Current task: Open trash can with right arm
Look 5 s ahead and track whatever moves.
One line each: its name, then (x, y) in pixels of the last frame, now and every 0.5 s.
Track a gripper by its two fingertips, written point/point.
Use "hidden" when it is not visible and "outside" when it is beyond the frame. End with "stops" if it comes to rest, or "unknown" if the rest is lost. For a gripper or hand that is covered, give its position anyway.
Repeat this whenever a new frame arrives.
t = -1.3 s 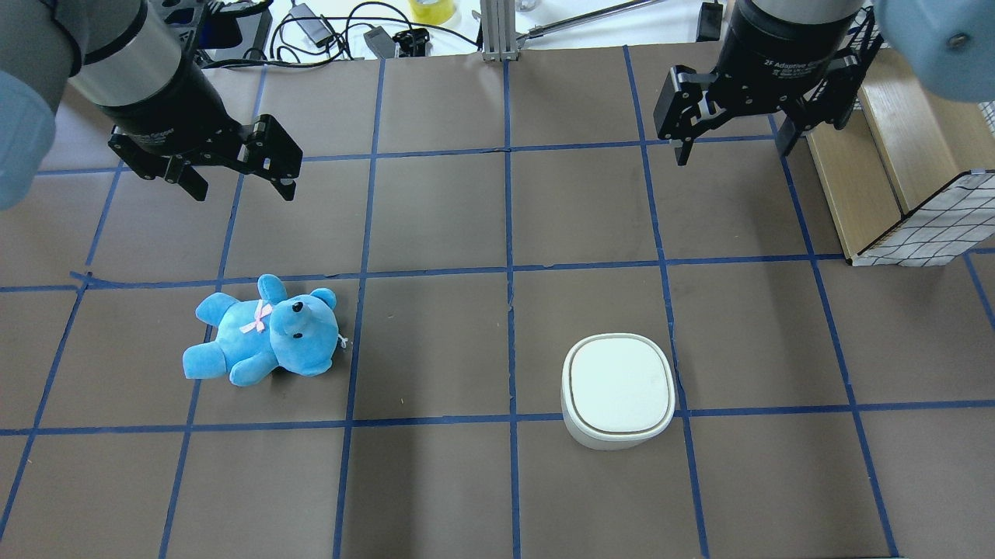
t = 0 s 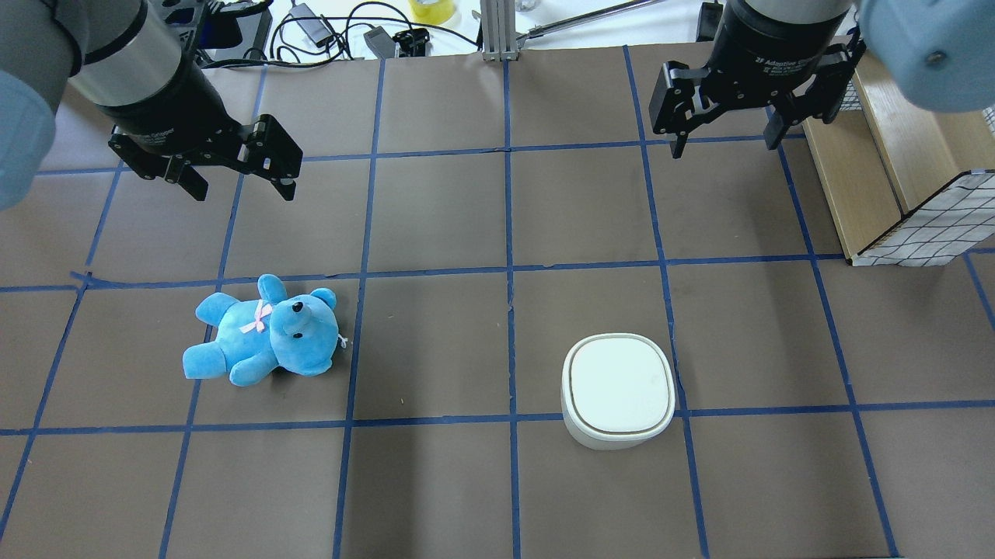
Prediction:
robot's right gripper: (678, 150)/(768, 143) (669, 230)/(694, 228) (663, 315)/(663, 315) (647, 366)/(648, 366) (647, 387)/(647, 387) (646, 379)/(648, 379) (629, 294)/(675, 291) (637, 180)/(728, 179) (645, 152)/(737, 152) stops

